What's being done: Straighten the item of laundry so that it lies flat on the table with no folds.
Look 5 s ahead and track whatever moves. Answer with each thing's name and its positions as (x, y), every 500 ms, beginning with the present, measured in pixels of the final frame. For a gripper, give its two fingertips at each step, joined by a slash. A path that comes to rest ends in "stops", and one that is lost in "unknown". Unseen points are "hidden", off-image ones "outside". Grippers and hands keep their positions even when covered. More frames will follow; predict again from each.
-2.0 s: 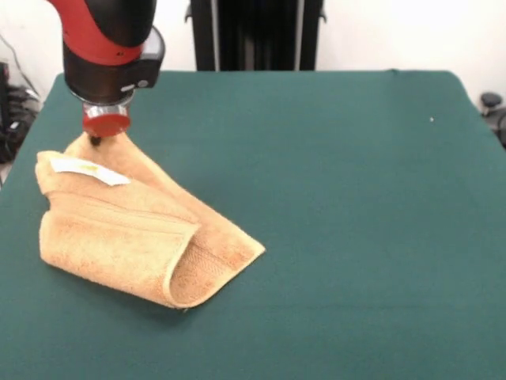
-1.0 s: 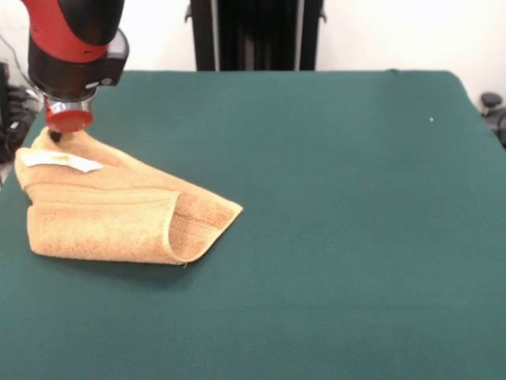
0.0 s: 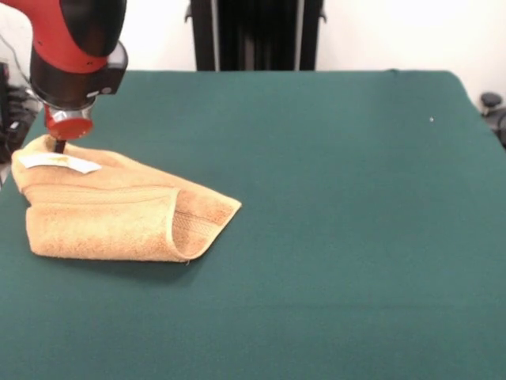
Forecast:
gripper: (48, 139)/(48, 139) (58, 154)/(52, 131) (50, 150)/(44, 127) (65, 158)/(63, 136) (94, 175)/(94, 154) (109, 184)/(110, 162) (97, 202)/(101, 182) (87, 231)/(95, 212) (101, 244)/(112, 226) (135, 251)/(144, 233) (153, 245)/(160, 226)

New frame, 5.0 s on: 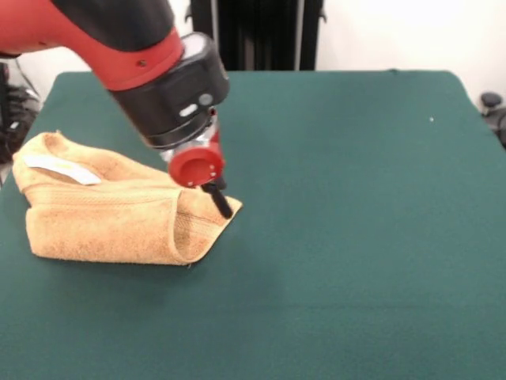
gripper: (224, 214)/(220, 193) (216, 193)/(208, 170) (190, 189)/(184, 166) (178, 193)/(172, 169) (171, 195)/(166, 171) (173, 196)/(167, 172) (170, 193)/(163, 169) (157, 190)/(151, 165) (153, 190)/(148, 165) (155, 192)/(151, 167) (158, 208)/(154, 183)

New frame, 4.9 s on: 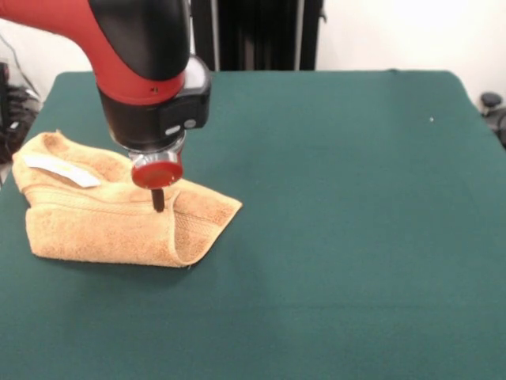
gripper: (155, 202)/(151, 177) (166, 222)/(162, 198) (165, 218)/(163, 202) (164, 209)/(164, 209) (163, 206)/(163, 206) (122, 202)/(122, 202) (52, 211)/(52, 211) (54, 204)/(54, 204) (69, 189)/(69, 189) (73, 199)/(73, 199) (83, 206)/(83, 206)

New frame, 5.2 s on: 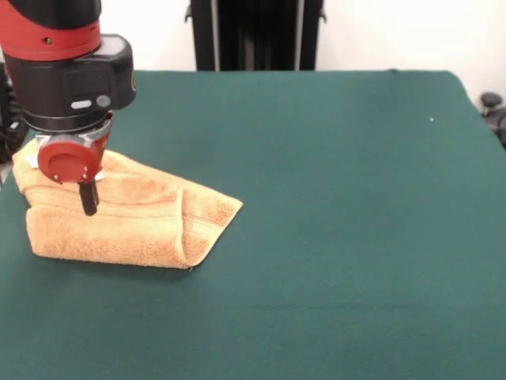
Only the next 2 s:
gripper: (92, 208)/(92, 208) (120, 196)/(120, 196) (144, 171)/(144, 171) (182, 179)/(182, 179) (213, 197)/(213, 197)

